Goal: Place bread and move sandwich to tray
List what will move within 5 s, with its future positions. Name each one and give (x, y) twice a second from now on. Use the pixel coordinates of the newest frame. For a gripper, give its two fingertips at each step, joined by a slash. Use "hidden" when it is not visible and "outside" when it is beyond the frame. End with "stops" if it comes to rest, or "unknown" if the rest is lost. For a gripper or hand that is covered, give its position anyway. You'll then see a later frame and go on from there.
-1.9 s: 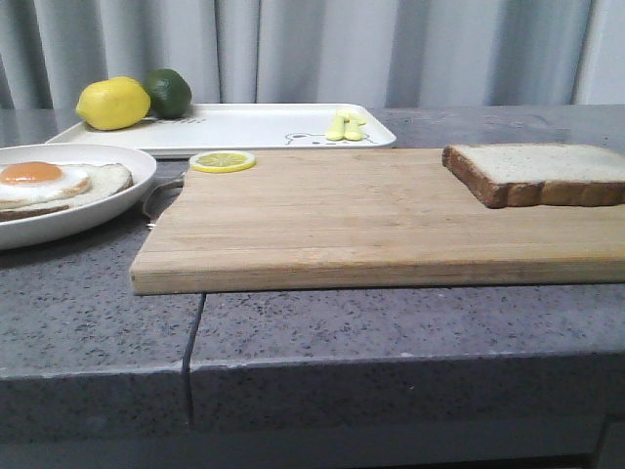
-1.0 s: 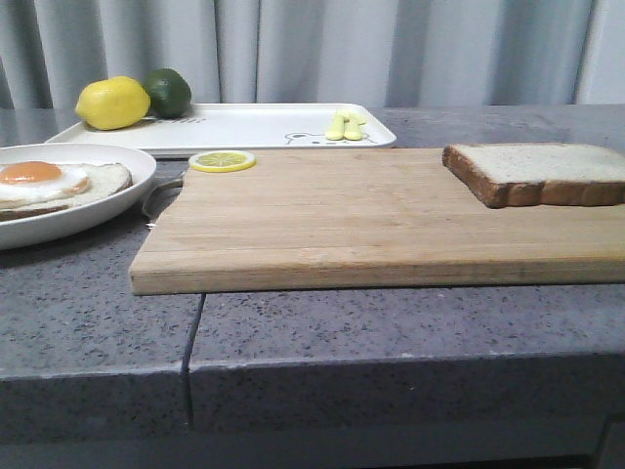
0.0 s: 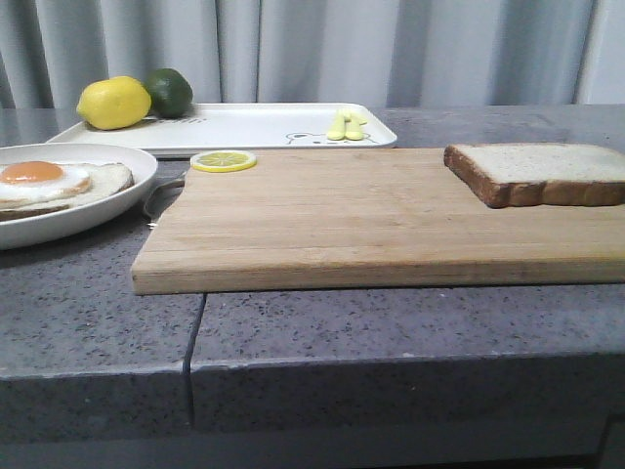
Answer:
plain bread slice: (543, 174) (543, 174) (543, 174) (543, 174) (543, 174) (543, 174) (543, 174) (543, 174) (540, 173) (536, 172) (541, 123)
right gripper: outside outside outside outside outside (621, 145)/(623, 200) (616, 151)/(623, 203) (606, 161)/(623, 204) (608, 166)/(623, 202) (618, 164)/(623, 195) outside

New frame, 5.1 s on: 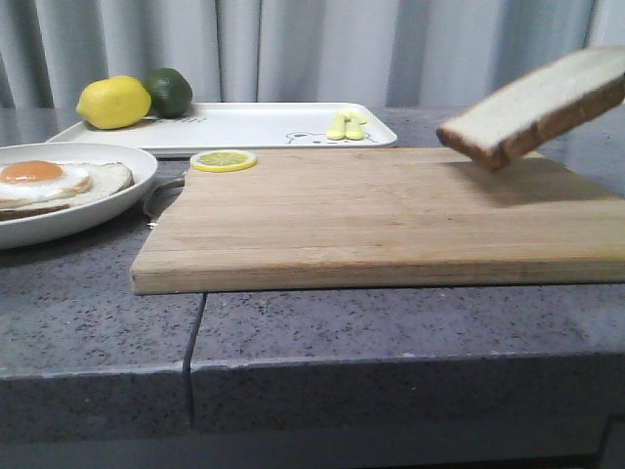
plain bread slice: (543, 107) hidden (161, 0) (94, 62) (50, 109) (42, 131) (37, 149) (33, 156) stops
right gripper: outside outside outside outside (115, 86)/(123, 110) (104, 106)/(115, 127) (100, 113)/(115, 134) (104, 91)/(125, 117) outside outside outside

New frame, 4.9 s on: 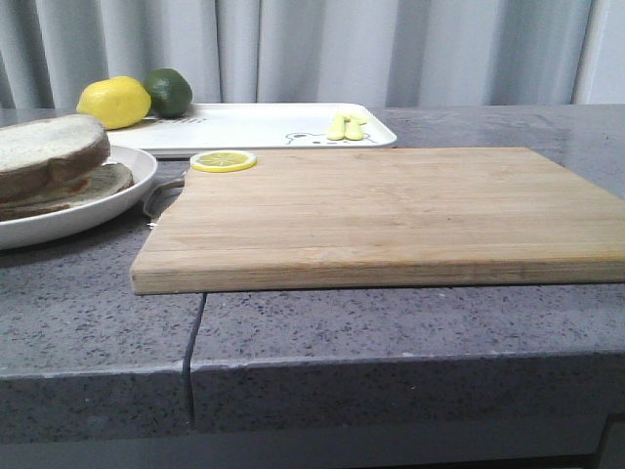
plain bread slice: (31, 157) (31, 157) (31, 157) (31, 157) (31, 157) (31, 157) (34, 159) (36, 164) (39, 168) (39, 163) (34, 111)
round white plate: (41, 195) (41, 195) (41, 195) (41, 195) (41, 195) (41, 195) (41, 195) (40, 196) (39, 197) (32, 193) (26, 143)

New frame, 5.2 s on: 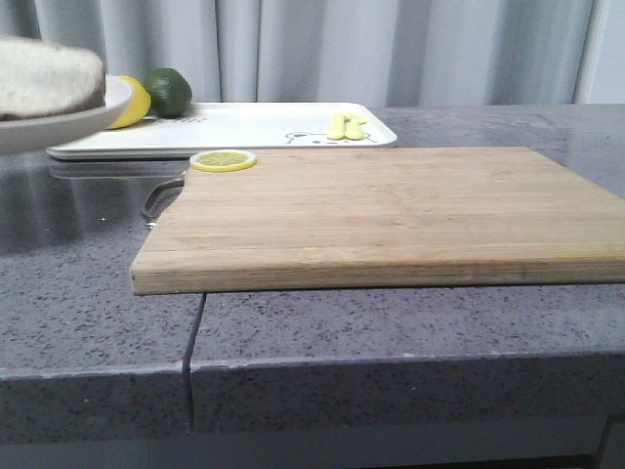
plain bread slice: (31, 78) hidden hidden (229, 38) (237, 75) (236, 83) (234, 91) (232, 98) (230, 103) stops
round white plate: (25, 111) (24, 0) (142, 0) (225, 62) (229, 98) (228, 105) (226, 112) (224, 118) (222, 121) stops
left gripper: outside outside (66, 3)/(63, 22) (150, 68)/(144, 83) (159, 98)/(150, 110) (159, 105)/(150, 117) (158, 112)/(150, 123) (156, 118)/(147, 129) (153, 121)/(145, 133) (157, 118)/(142, 134) (163, 108)/(136, 128)

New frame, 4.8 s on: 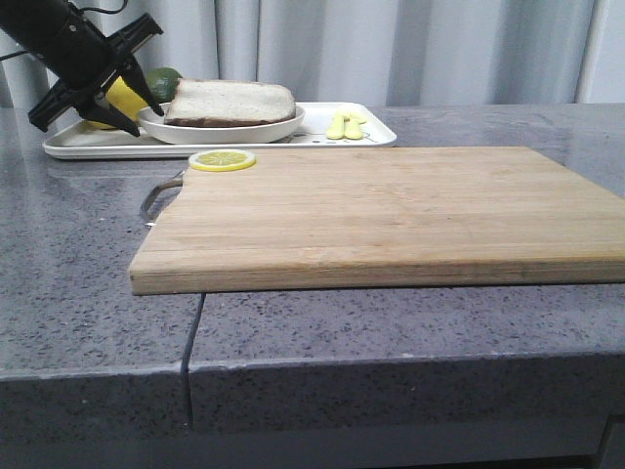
left gripper: (163, 114)/(139, 136) (151, 82)/(122, 100) (107, 3)/(75, 18) outside outside outside outside outside outside outside outside

